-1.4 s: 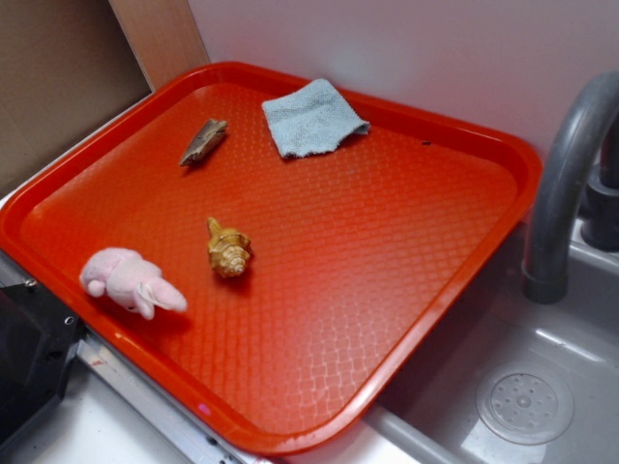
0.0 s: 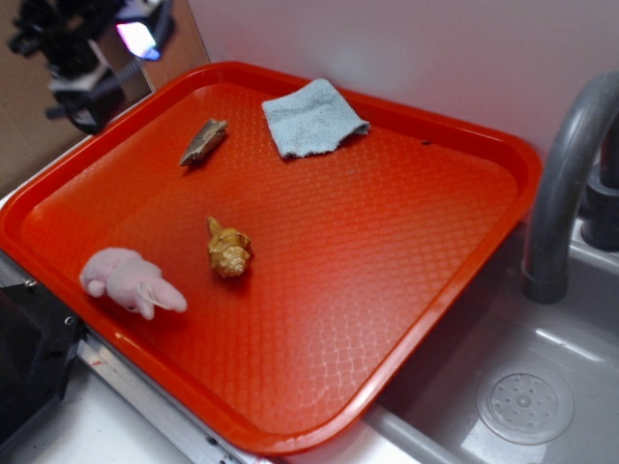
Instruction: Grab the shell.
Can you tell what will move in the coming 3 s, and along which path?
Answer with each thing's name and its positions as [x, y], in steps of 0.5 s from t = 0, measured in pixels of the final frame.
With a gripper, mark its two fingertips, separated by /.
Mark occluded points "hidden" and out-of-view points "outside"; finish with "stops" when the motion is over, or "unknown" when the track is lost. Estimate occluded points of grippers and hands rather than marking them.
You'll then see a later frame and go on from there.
tan spiral seashell: [228, 249] [228, 249] [228, 249] [241, 247] [249, 246] [220, 227] [168, 163]
black robot gripper: [113, 116]/[155, 56] [167, 177]/[227, 141] [198, 237]/[261, 213] [219, 260]/[274, 239] [233, 275]/[280, 258] [207, 260]/[248, 241] [163, 196]/[198, 173]

